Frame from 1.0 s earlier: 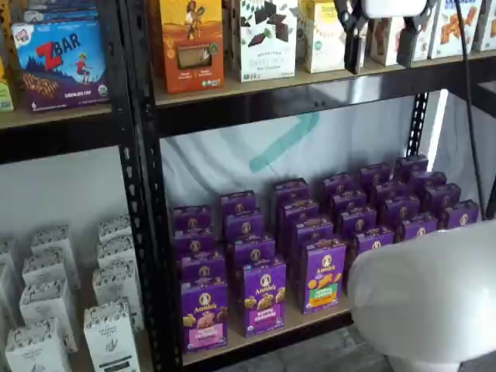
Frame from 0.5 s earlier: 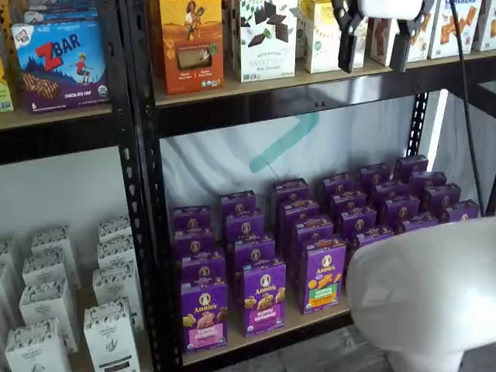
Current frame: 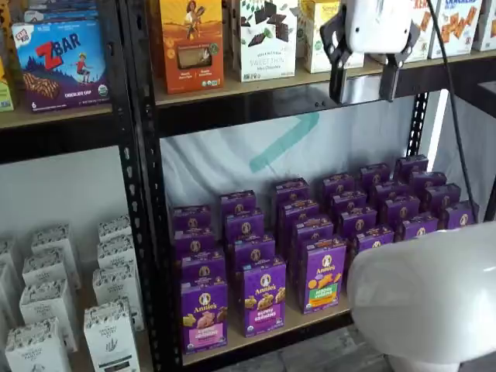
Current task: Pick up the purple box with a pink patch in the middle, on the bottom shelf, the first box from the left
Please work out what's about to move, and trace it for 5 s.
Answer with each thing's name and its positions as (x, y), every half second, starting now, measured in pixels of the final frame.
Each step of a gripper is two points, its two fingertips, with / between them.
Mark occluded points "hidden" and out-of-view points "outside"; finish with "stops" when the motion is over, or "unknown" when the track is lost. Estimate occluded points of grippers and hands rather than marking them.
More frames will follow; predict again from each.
white gripper with black fingers: (338, 103)/(388, 101) (322, 151)/(371, 149) (317, 192)/(364, 189) (308, 224)/(354, 222) (299, 254)/(343, 252) (290, 274)/(331, 269) (275, 281)/(315, 273) (261, 278)/(299, 272) (251, 278)/(286, 272) (239, 285)/(274, 279) (232, 291)/(267, 284)

